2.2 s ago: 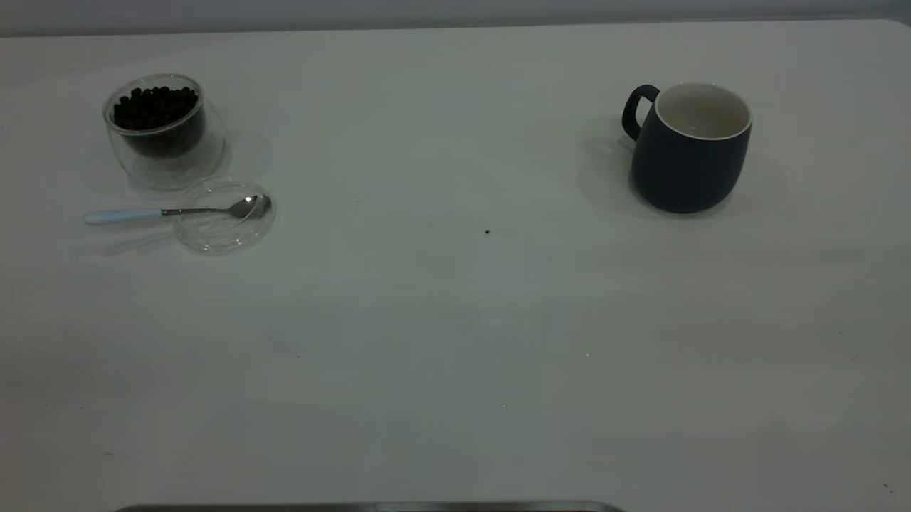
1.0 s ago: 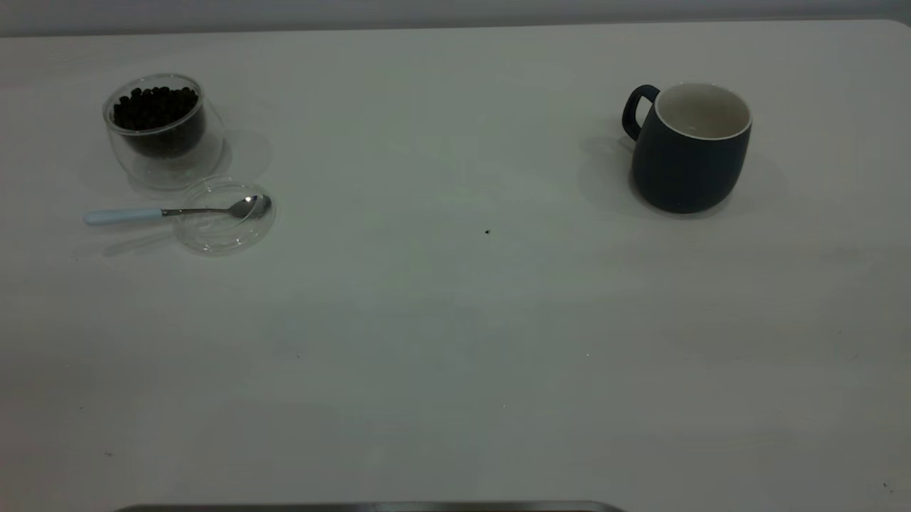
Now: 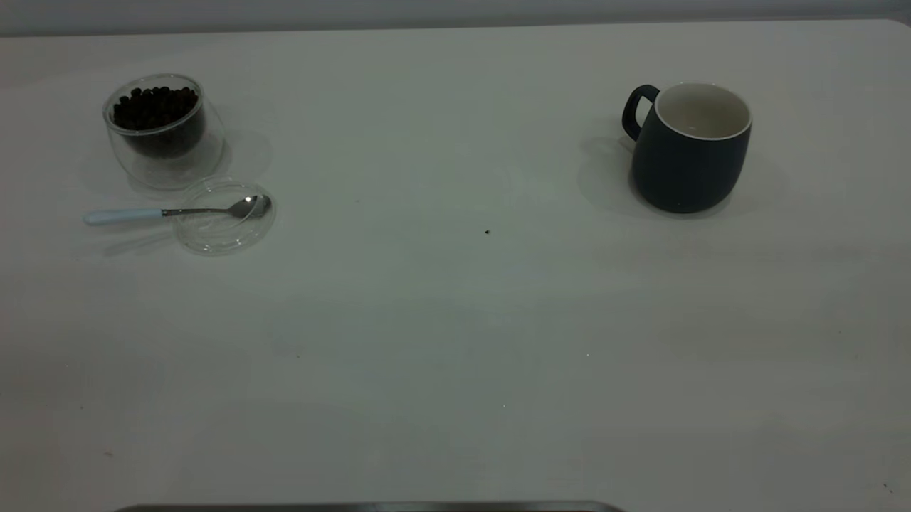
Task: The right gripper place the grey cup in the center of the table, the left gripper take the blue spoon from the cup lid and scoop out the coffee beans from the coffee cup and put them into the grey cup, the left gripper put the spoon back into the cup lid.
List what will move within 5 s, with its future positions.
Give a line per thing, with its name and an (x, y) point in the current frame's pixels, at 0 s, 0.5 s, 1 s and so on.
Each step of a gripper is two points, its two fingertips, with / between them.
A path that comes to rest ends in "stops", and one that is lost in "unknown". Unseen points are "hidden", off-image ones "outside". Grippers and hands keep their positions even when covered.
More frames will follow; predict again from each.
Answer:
dark grey cup: (689, 148) (689, 148) (689, 148) (689, 148) (689, 148) (669, 149) (571, 154) (484, 157) (447, 152) stops
robot's right gripper: outside outside outside (904, 121)/(909, 83) (813, 138)/(809, 102) (747, 144)/(739, 109) (643, 166)/(636, 130) (522, 163)/(534, 130) (539, 57)/(562, 30) outside outside

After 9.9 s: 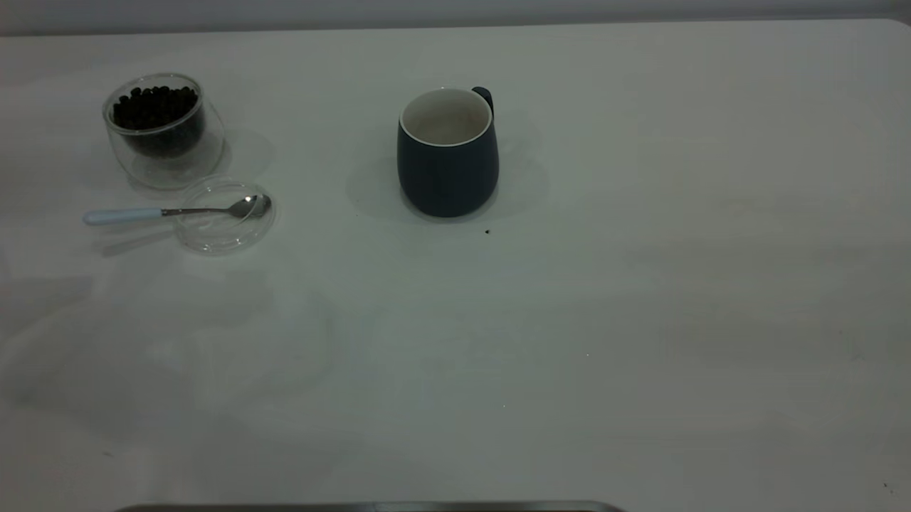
blue-handled spoon: (178, 212) (178, 212) (178, 212) (178, 212) (178, 212) (178, 212) (179, 211) (179, 213) (181, 212) (146, 191) (103, 139)
robot's left gripper: outside outside/(10, 192) (56, 251)/(65, 204) (118, 230)/(127, 186) (139, 227)/(145, 181) (140, 217)/(143, 191) (141, 211)/(143, 198) (141, 217)/(143, 203) (142, 212)/(143, 204) (96, 214)/(98, 206) (50, 127)/(52, 120)

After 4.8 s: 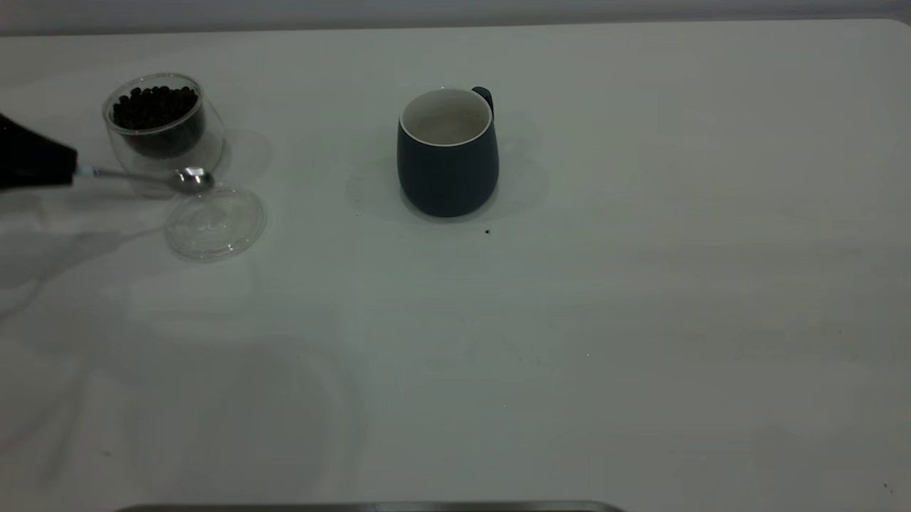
blue-handled spoon: (120, 175) (68, 63) (37, 64) (53, 76) (77, 91) (78, 99) (79, 108) (64, 105) (65, 105) (72, 107) (61, 115)
robot's left gripper: (70, 167)/(71, 159) (1, 42)/(3, 38) outside (9, 64)/(14, 61) (36, 78)/(41, 75) (50, 100)/(54, 95) (51, 101)/(55, 92) (21, 98)/(23, 87) (21, 104)/(24, 94) (55, 120)/(55, 109) (20, 116)/(19, 104)

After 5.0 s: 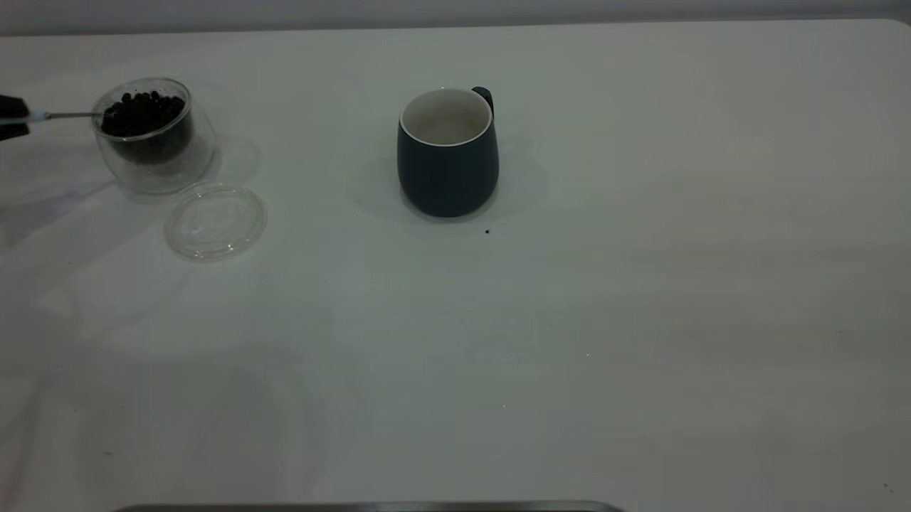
blue-handled spoon: (61, 115) (54, 119) (59, 103) (118, 87) (233, 78) (304, 79) (334, 84) (363, 87) (359, 67) (279, 104) (185, 151)
small portion of coffee beans: (138, 110) (133, 111) (136, 94) (197, 78) (312, 73) (382, 84) (413, 101) (443, 117) hidden hidden hidden
robot's left gripper: (20, 116)/(19, 104) (14, 121)/(12, 109) (2, 105)/outside (73, 92)/(71, 79) (200, 77)/(199, 63) (280, 83)/(281, 70) (322, 90)/(324, 79) (324, 81)/(328, 76) (321, 65)/(324, 61) (187, 5)/outside outside

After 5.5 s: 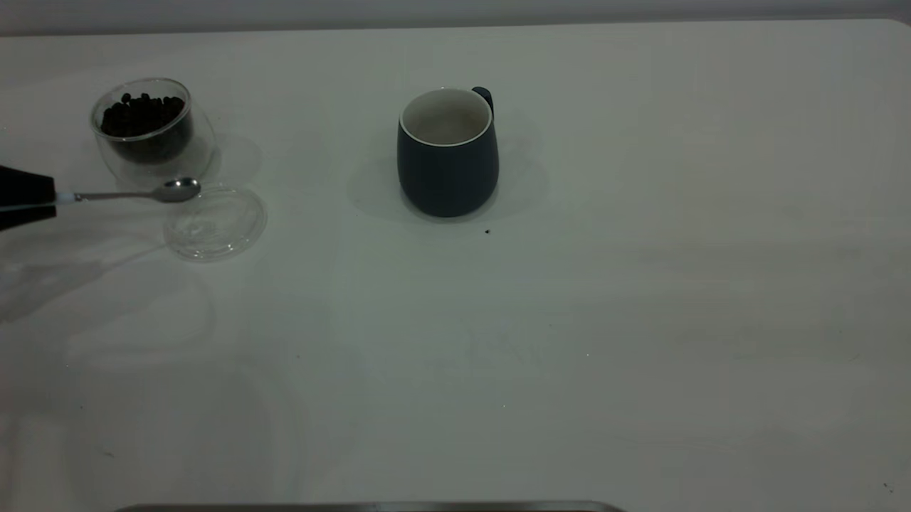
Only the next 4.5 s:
blue-handled spoon: (94, 196) (141, 213) (178, 209) stops
robot's left gripper: (48, 198)/(47, 188) (101, 213)/(102, 204) (141, 207)/(143, 198) (138, 223)/(149, 198) (65, 176)/(97, 163) outside outside outside outside outside

